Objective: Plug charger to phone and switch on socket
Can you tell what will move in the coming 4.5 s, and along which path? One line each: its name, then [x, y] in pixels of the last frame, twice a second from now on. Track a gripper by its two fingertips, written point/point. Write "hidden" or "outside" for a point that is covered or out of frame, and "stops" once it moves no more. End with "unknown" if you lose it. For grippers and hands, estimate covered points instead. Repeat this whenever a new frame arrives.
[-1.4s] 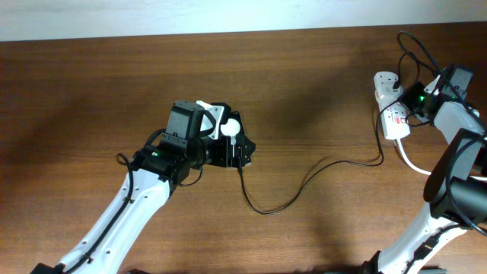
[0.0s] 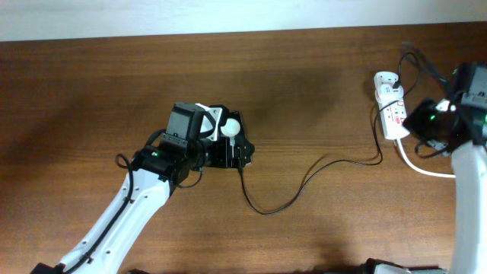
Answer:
robot's left gripper: [221, 148]/[253, 149] [213, 150]/[246, 153] [149, 154]/[194, 156] [139, 172]/[179, 171] [146, 170]/[182, 174] [148, 172]/[186, 178] stops
robot's right gripper: [420, 127]/[420, 127] [373, 192]/[373, 192] [344, 212]/[387, 200] [344, 211]/[387, 200] [344, 211]/[387, 200] [344, 211]/[387, 200] [340, 215]/[382, 201] [313, 176]/[349, 160] stops

